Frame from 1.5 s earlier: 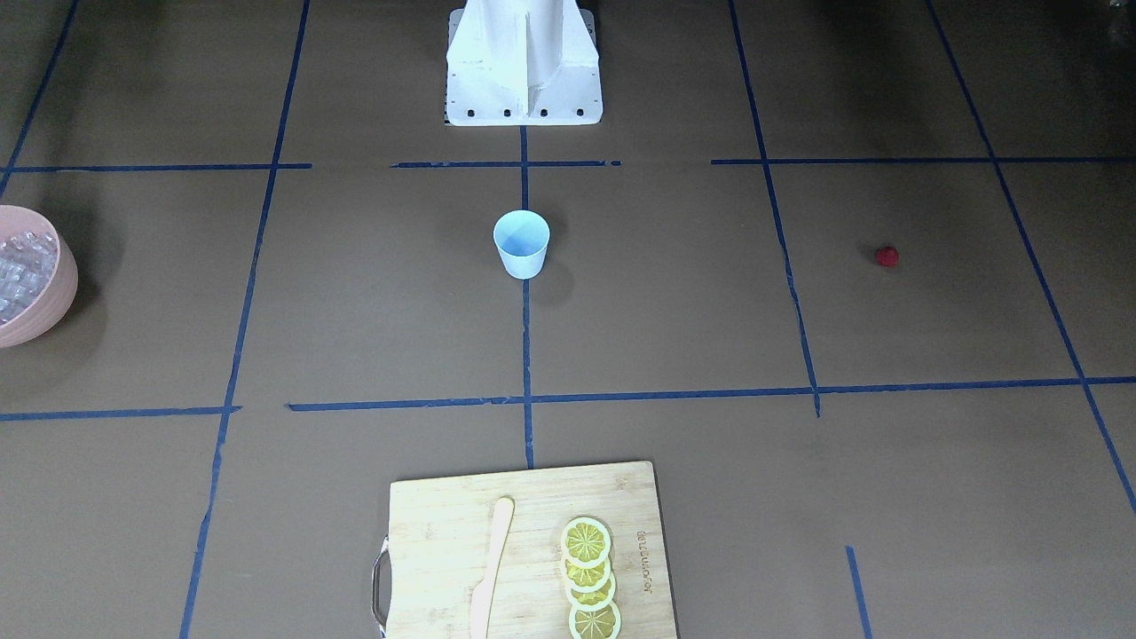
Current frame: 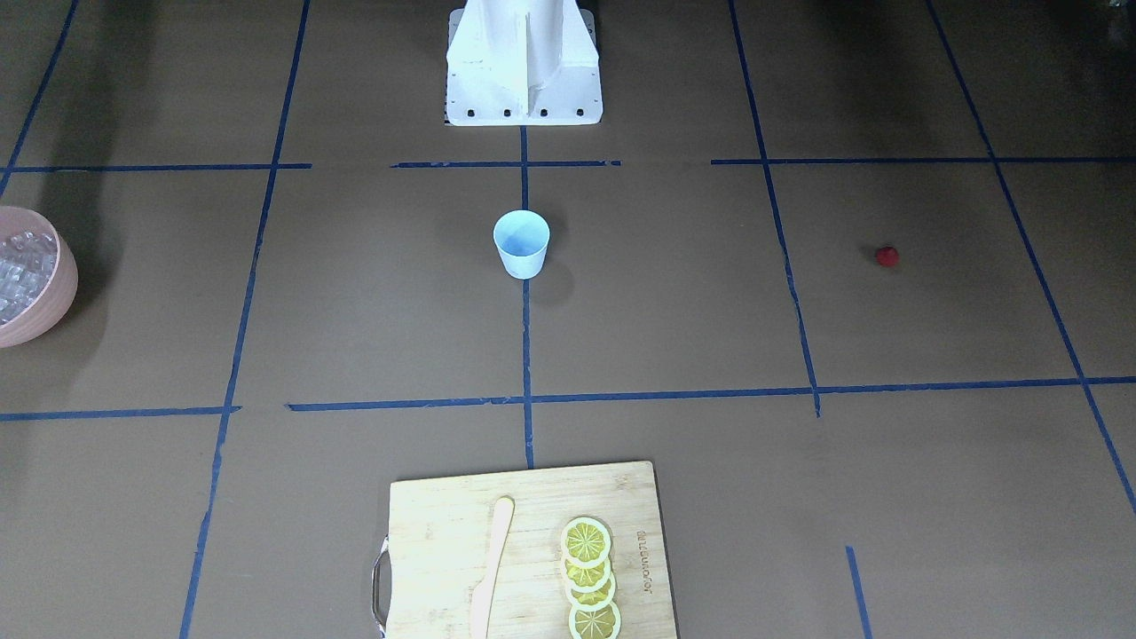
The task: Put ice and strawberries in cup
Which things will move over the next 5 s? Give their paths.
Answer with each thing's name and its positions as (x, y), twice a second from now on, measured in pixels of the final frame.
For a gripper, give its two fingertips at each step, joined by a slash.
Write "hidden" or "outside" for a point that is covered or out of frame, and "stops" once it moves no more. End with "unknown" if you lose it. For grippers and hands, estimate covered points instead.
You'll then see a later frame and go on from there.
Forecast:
clear ice cube: hidden hidden hidden hidden hidden hidden hidden hidden (100, 269) (265, 240) (368, 234)
left gripper: outside outside outside outside outside outside outside outside (88, 278)/(118, 271) (254, 250)/(284, 243) (356, 243)/(384, 239)

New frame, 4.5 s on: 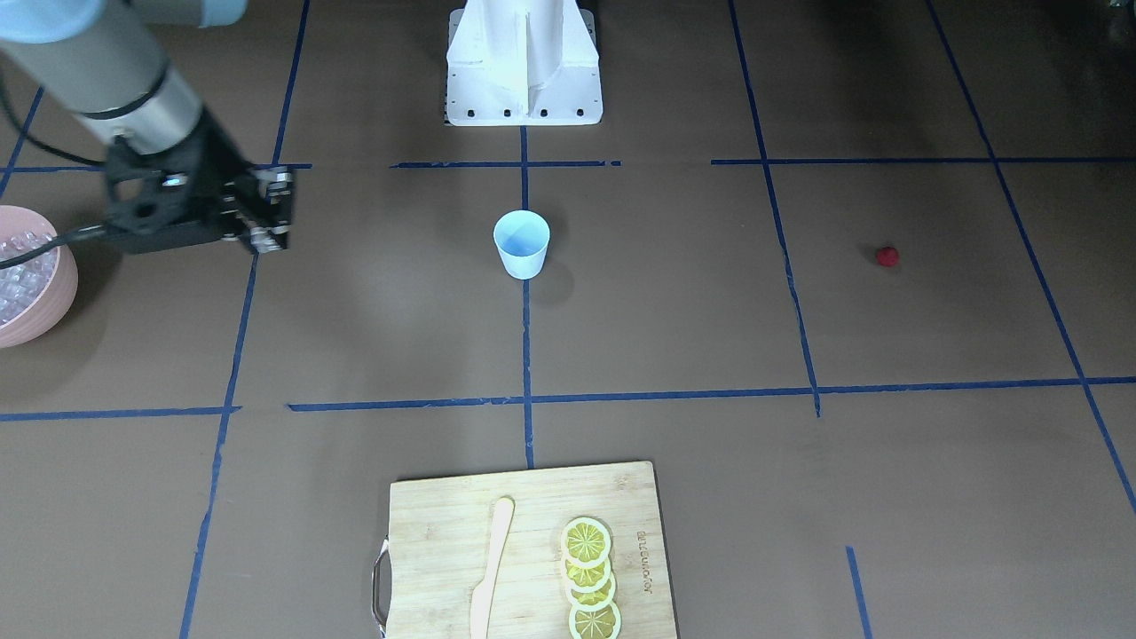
clear ice cube: (263, 240) (365, 234) (468, 228) (521, 229) (520, 237) (519, 244) stops
left gripper: (252, 250)/(282, 243) (354, 243)/(382, 239) (456, 236)/(482, 235) (497, 235)/(531, 234) (470, 240)/(524, 238) (444, 245)/(517, 242) (320, 253)/(387, 247) (147, 262)/(197, 253) (0, 270)/(34, 257) outside outside

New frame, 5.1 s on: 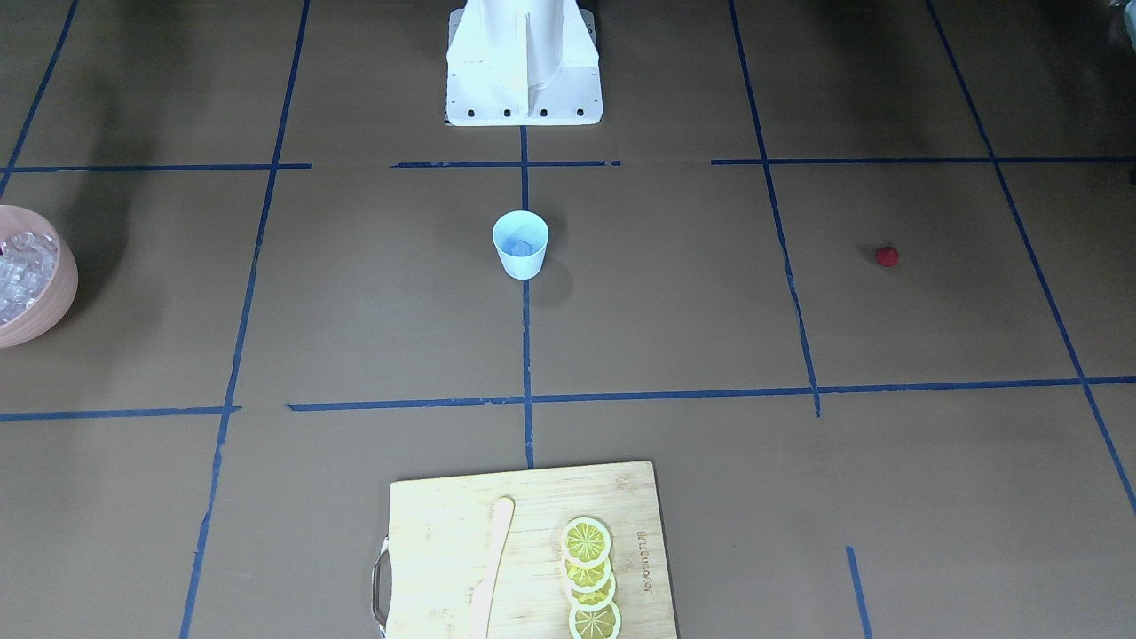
clear ice cube: (7, 273) (7, 273) (7, 273) (7, 273) (7, 273) (7, 273) (40, 270) (126, 272) (212, 273) (344, 244) (462, 219)
left gripper: outside (0, 284)/(21, 273) (0, 283)/(25, 272) (0, 282)/(29, 270) (0, 281)/(33, 268) (0, 278)/(27, 269) (32, 277)/(60, 269) (116, 280)/(145, 273) (200, 283)/(230, 276) (330, 254)/(361, 249) (447, 224)/(480, 221)

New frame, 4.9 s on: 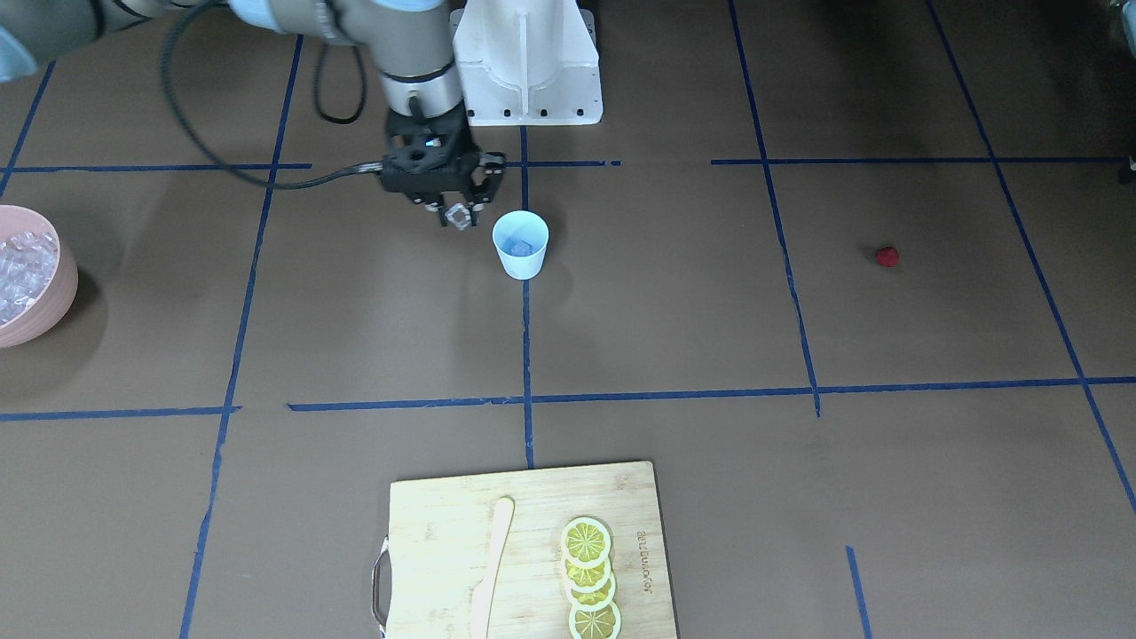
clear ice cube: (458, 217) (483, 229) (507, 240) (520, 247) stops
left gripper: (444, 225)/(474, 222) (461, 219)/(508, 218) (477, 213)/(541, 213) (433, 216)/(508, 215) (321, 229)/(402, 222) (187, 240)/(273, 226) (2, 240)/(86, 221) (1, 248)/(43, 230) (0, 254)/(7, 238) stops

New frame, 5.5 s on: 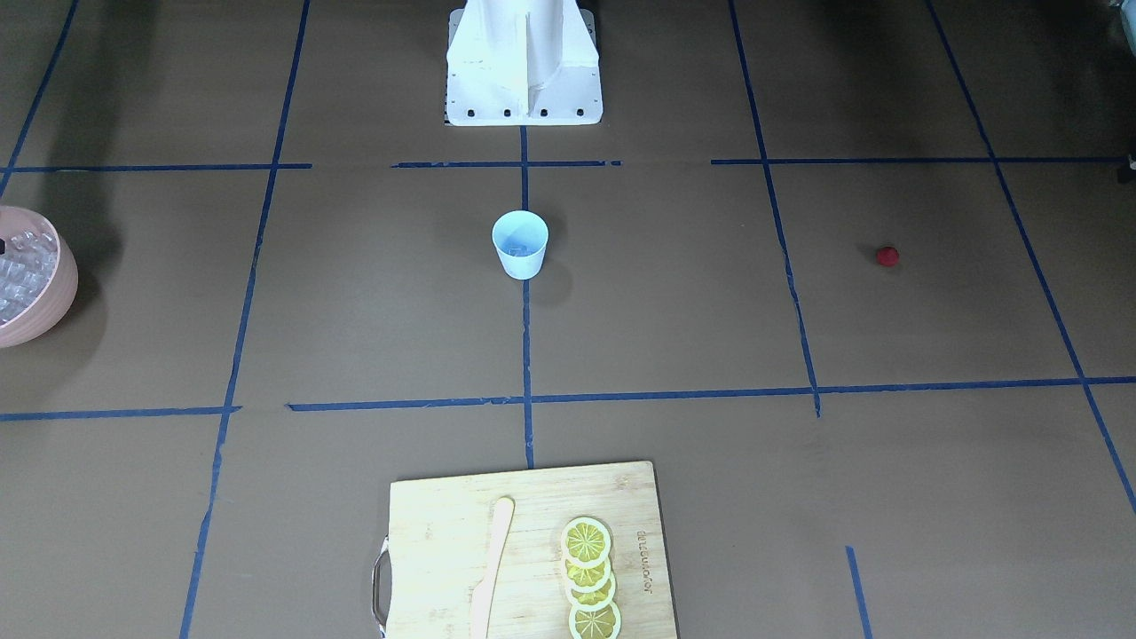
clear ice cube: hidden hidden hidden hidden hidden hidden (107, 264) (212, 255) (389, 237) (480, 220) (528, 218)
left gripper: (0, 264)/(4, 250) (0, 264)/(6, 252) (0, 263)/(9, 253) (0, 262)/(10, 254) (0, 261)/(5, 254) (0, 266)/(9, 259) (64, 273)/(87, 265) (198, 267)/(229, 260) (375, 249)/(405, 246) (467, 232)/(495, 230) (510, 221)/(546, 222)

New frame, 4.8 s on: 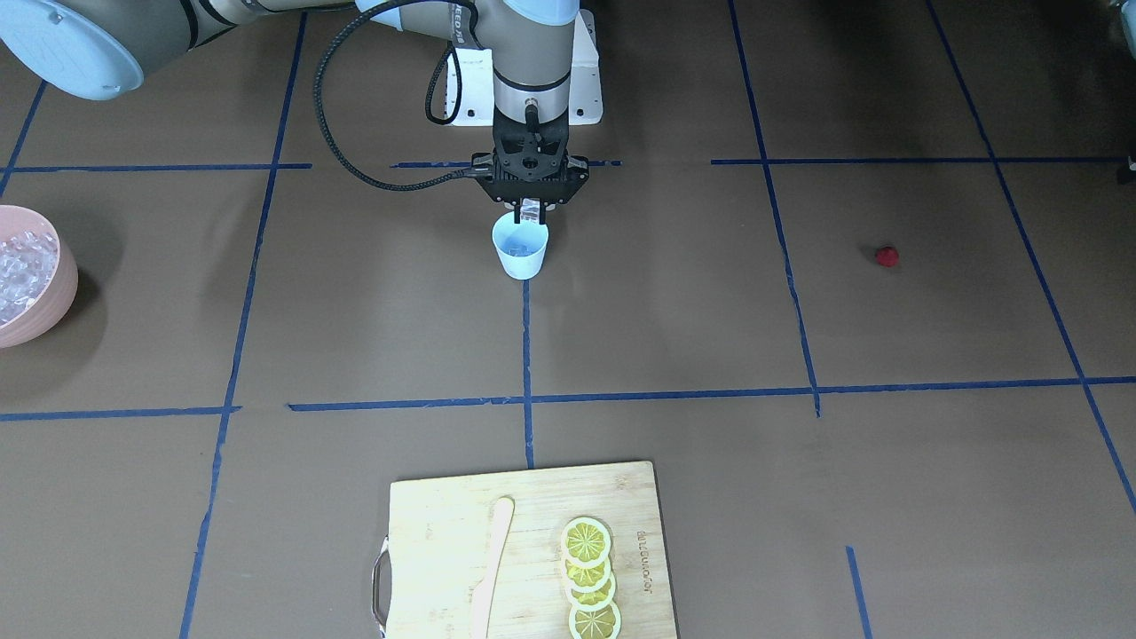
clear ice cube: (529, 211) (527, 226) (524, 241) stops
left gripper: (517, 222)/(543, 222) (501, 221)/(550, 222) (486, 220)/(557, 222) (355, 258)/(436, 253) (199, 304)/(284, 291) outside outside outside outside outside outside
right gripper: (1122, 181)/(1134, 193) (1122, 181)/(1134, 193) (1122, 181)/(1134, 193) (1124, 186)/(1134, 198) (1127, 193)/(1134, 205) (1127, 208)/(1134, 221) (1086, 222)/(1111, 237) (981, 236)/(1048, 252) (941, 241)/(1005, 253) (902, 246)/(962, 254) (863, 252)/(918, 255)

